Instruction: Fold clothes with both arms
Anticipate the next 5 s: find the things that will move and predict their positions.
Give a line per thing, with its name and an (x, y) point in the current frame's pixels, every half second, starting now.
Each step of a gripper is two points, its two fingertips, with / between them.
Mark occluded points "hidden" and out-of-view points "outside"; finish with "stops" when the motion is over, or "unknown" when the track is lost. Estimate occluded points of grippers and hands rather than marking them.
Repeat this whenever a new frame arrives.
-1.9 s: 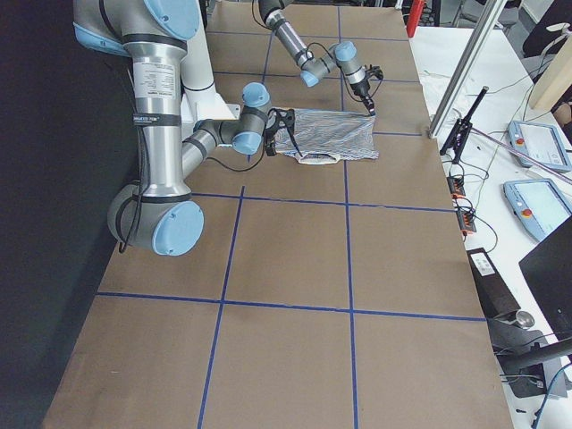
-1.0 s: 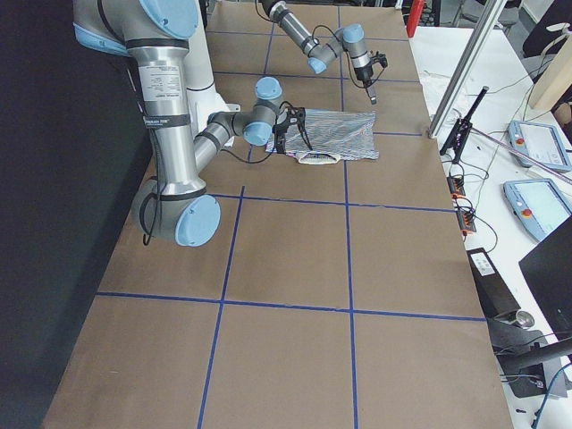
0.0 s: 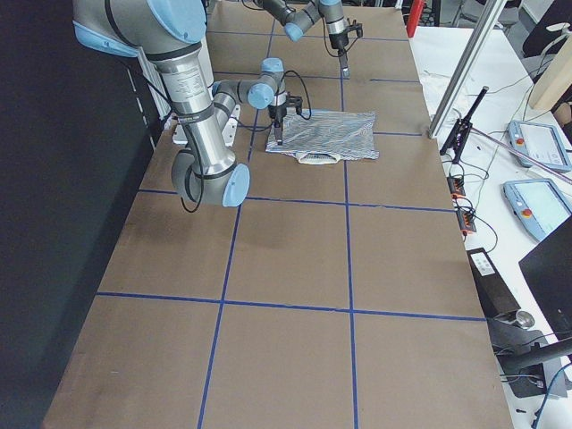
robot's right gripper: (281, 133)/(280, 145) (278, 140)/(278, 151) (277, 141)/(277, 152) (274, 141)/(274, 151) (273, 145)/(273, 155) (275, 148)/(275, 158) (276, 155)/(276, 164) (280, 153)/(281, 163) (294, 136)/(296, 147) (290, 145)/(291, 156) (285, 148)/(286, 158)

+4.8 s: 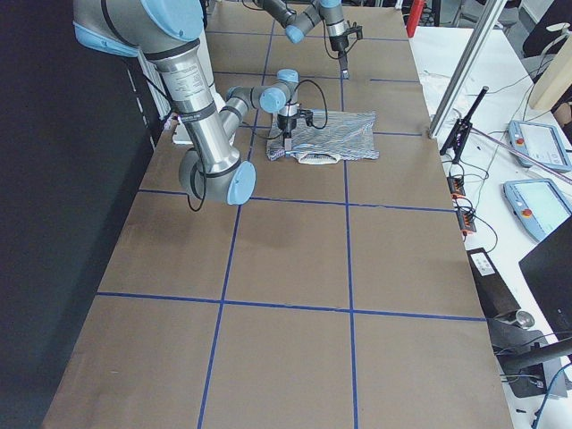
robot's left gripper: (346, 73)/(346, 80) (346, 73)/(346, 80) (346, 73)/(346, 80) (346, 73)/(346, 80) (346, 73)/(346, 80) (346, 74)/(346, 81) (346, 74)/(346, 81) (346, 72)/(346, 79) (346, 66)/(345, 72) stops
robot's right gripper: (286, 147)/(287, 158) (284, 149)/(285, 159) (283, 151)/(285, 161) (287, 158)/(288, 168) (291, 161)/(293, 171) (297, 171)/(299, 181) (304, 178)/(307, 188) (325, 149)/(331, 159) (334, 143)/(340, 154) (330, 150)/(336, 161) (322, 153)/(329, 164)

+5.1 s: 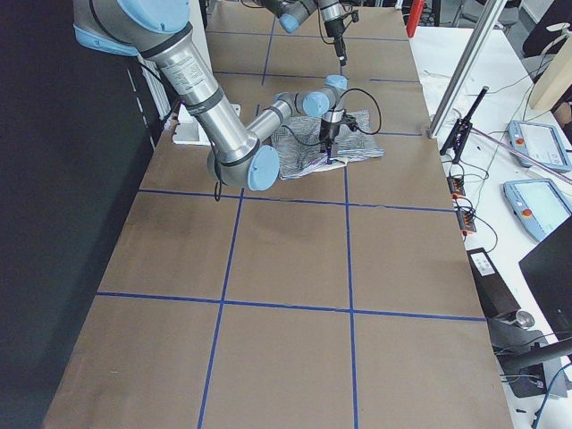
robot's right gripper: (322, 153)/(329, 164) (326, 156)/(333, 167) (333, 164)/(341, 175) (341, 162)/(350, 172) (332, 151)/(341, 162) (326, 154)/(335, 165) (325, 158)/(333, 168) (327, 160)/(335, 171) (333, 168)/(341, 179) (344, 176)/(353, 187) (353, 145)/(362, 155)

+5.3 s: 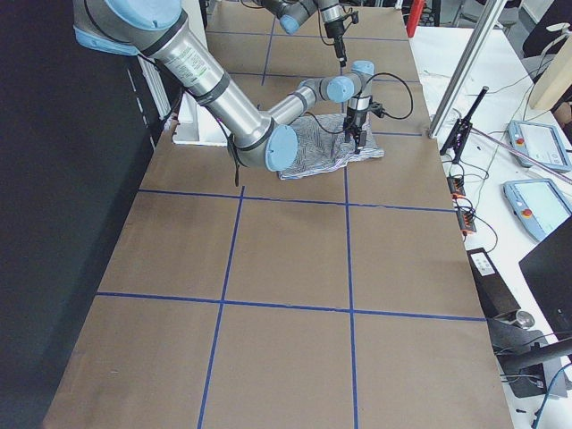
robot's left gripper: (344, 64)/(343, 69) (344, 64)/(343, 69) (344, 64)/(342, 69) (344, 64)/(342, 69) (343, 65)/(342, 69) (311, 78)/(316, 81) (276, 103)/(284, 110) (271, 115)/(280, 123) (266, 118)/(275, 126) stops
robot's right gripper: (347, 144)/(356, 154) (346, 151)/(355, 161) (348, 156)/(358, 166) (357, 165)/(367, 174) (369, 163)/(380, 173) (356, 143)/(365, 158) (340, 138)/(347, 155) stops

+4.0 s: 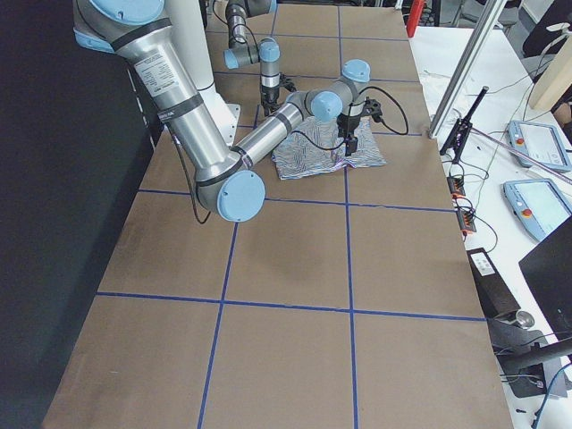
robot's left gripper: (267, 118)/(275, 126) (265, 119)/(273, 127) (266, 120)/(273, 127) (268, 124)/(270, 126) (270, 120)/(271, 120) (272, 113)/(272, 113) stops
robot's right gripper: (341, 138)/(347, 155) (341, 138)/(348, 156) (341, 138)/(348, 156) (341, 139)/(348, 156) (341, 139)/(347, 157) (323, 127)/(320, 144) (295, 125)/(283, 139) (283, 132)/(268, 143) (283, 140)/(268, 150) (283, 143)/(268, 153) (281, 146)/(271, 154)

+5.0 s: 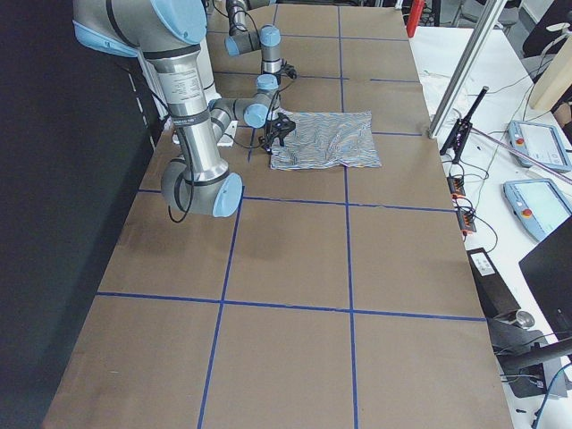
striped shirt: (324, 140) (324, 140) (324, 140) (321, 139) (313, 135) (310, 133) (317, 134) (323, 133) (329, 132) stops
robot's left gripper: (273, 112)/(273, 112) (273, 112)/(273, 112) (273, 112)/(273, 112) (270, 107)/(270, 107) (256, 96)/(256, 96) (264, 93)/(264, 93) (295, 92)/(295, 92) (314, 94)/(314, 94) (334, 94)/(337, 96) (370, 69)/(380, 74) (369, 67)/(378, 72)
robot's right gripper: (281, 146)/(271, 154) (279, 147)/(275, 150) (278, 145)/(277, 146) (278, 136)/(277, 137) (269, 123)/(268, 124) (275, 123)/(274, 124) (307, 119)/(306, 120) (330, 123)/(329, 124) (347, 126)/(347, 127) (381, 131)/(373, 143) (381, 128)/(374, 143)

